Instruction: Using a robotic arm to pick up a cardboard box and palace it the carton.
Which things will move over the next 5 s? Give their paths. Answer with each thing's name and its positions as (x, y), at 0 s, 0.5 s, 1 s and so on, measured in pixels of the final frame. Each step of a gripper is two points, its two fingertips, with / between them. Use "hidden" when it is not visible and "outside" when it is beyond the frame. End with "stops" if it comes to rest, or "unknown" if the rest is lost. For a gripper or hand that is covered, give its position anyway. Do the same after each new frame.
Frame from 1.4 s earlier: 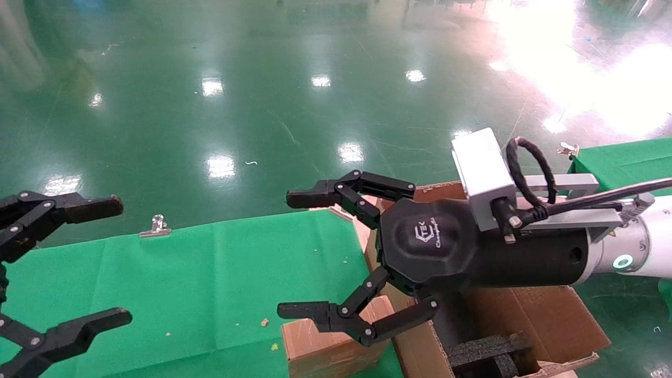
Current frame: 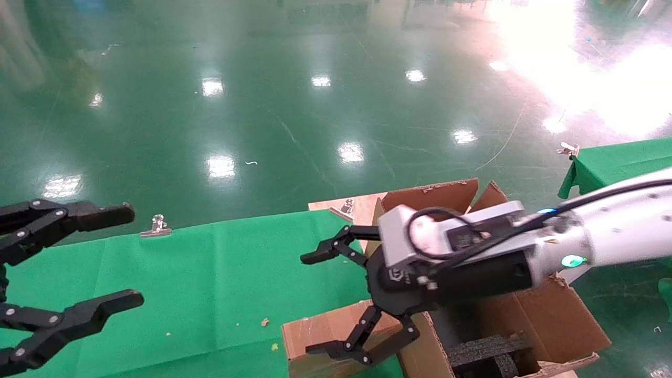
small brown cardboard box: (338, 339) (338, 339) (338, 339) (338, 339) (338, 339) (341, 337) (364, 277) (402, 186) (451, 198) (504, 236) (524, 255)
robot's left gripper: (80, 302)/(71, 222) (90, 280)/(84, 235) (93, 263)/(91, 249) (93, 260)/(91, 251) (91, 275)/(87, 239) (80, 301)/(72, 222) (72, 313)/(62, 216) stops
robot's right gripper: (311, 341)/(304, 271) (324, 353)/(310, 296) (342, 349)/(322, 300) (346, 349)/(323, 302) (342, 347)/(323, 307) (334, 338)/(324, 315) (330, 264)/(325, 250) (383, 173)/(379, 161) (484, 175)/(482, 164) (514, 221)/(514, 212) (527, 239)/(532, 234)

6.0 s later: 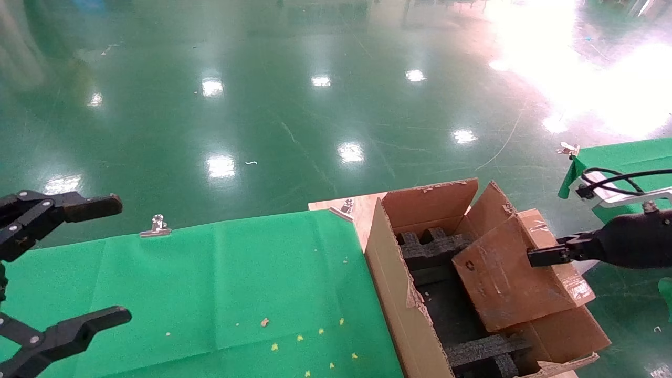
small brown cardboard box: (522, 270) (522, 263) (516, 270) (506, 277) (499, 284) (497, 290) (496, 292) (490, 297) (484, 303) stops
robot's right gripper: (531, 243)/(537, 241) (529, 241)/(536, 239) (520, 248)/(527, 246) (509, 255)/(515, 253) (497, 264)/(503, 262) (491, 274)/(497, 272) (489, 277)/(495, 274) (487, 277)/(499, 270) (474, 252)/(496, 239) (411, 211)/(434, 185) (373, 227)/(393, 193)

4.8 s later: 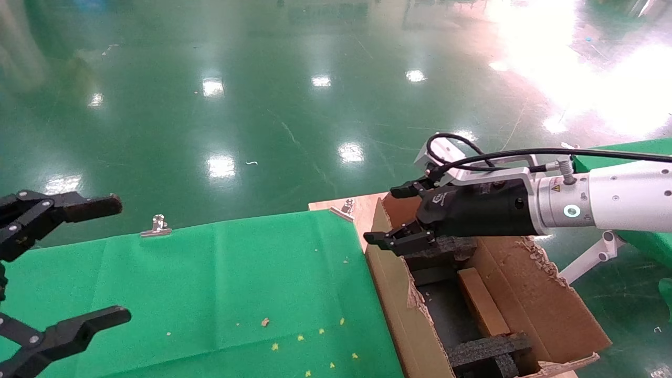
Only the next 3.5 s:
robot's right gripper: (380, 223)/(400, 190) (362, 230)/(382, 195) (328, 243)/(344, 200) (300, 257)/(313, 203) (288, 275)/(296, 204) (295, 292)/(298, 204) (295, 292)/(298, 204) unknown

